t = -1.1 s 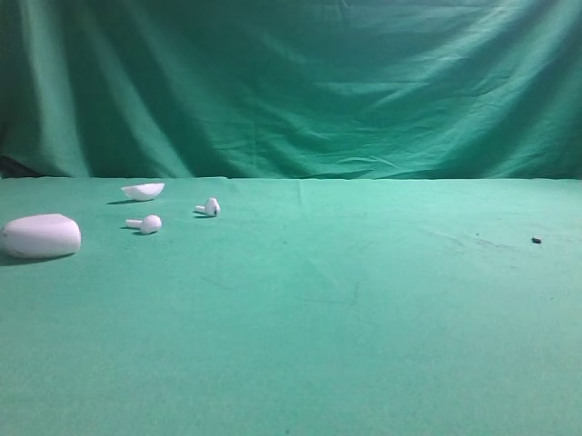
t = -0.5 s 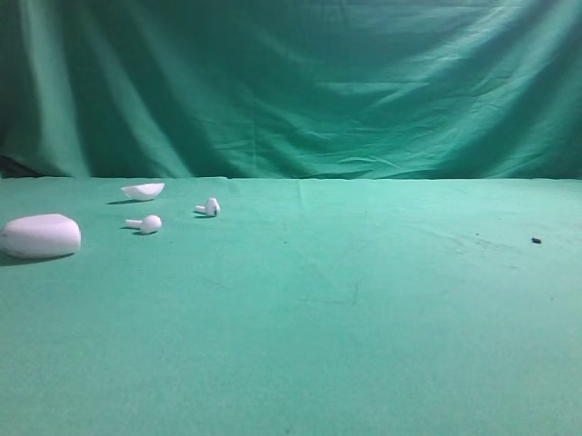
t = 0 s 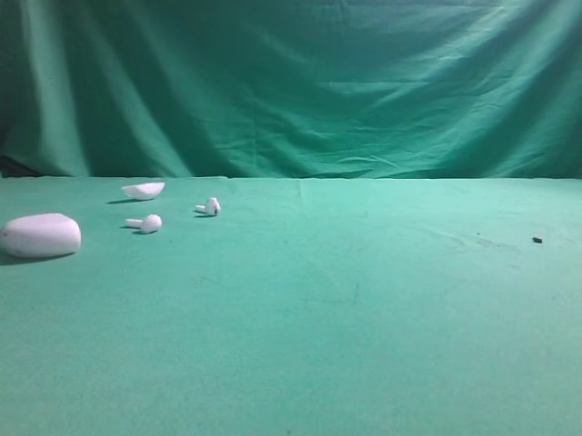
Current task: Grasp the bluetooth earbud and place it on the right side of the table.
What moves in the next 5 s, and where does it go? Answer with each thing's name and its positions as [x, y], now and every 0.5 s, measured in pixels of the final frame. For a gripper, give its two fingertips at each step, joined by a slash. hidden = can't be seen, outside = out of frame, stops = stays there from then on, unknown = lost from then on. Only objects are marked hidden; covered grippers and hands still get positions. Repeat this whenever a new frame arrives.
white bluetooth earbud: [209, 207] [209, 207] [209, 207] [209, 207] [209, 207] [209, 207] [210, 207] [297, 138] [411, 47] [574, 68] hidden
black robot gripper: outside outside outside [388, 50]/[408, 50] [233, 153]/[279, 148] [182, 206]/[236, 200] [196, 214]/[221, 211] [290, 141]/[304, 140] [405, 48]/[417, 47] [572, 84]/[580, 84] [580, 217]/[580, 217]

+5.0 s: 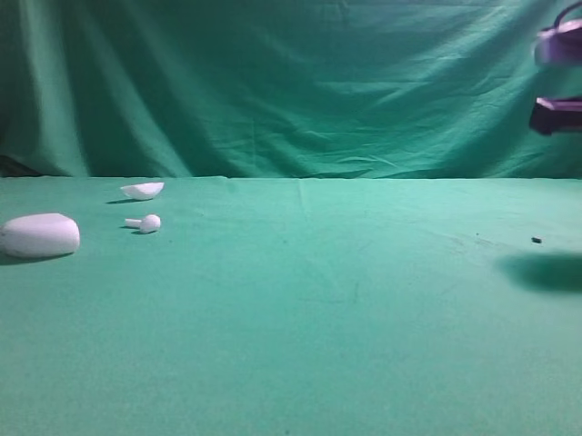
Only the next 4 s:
black robot gripper: [580, 215]/[580, 215] [579, 232]/[580, 232] [575, 228]/[580, 225] outside outside outside outside outside outside

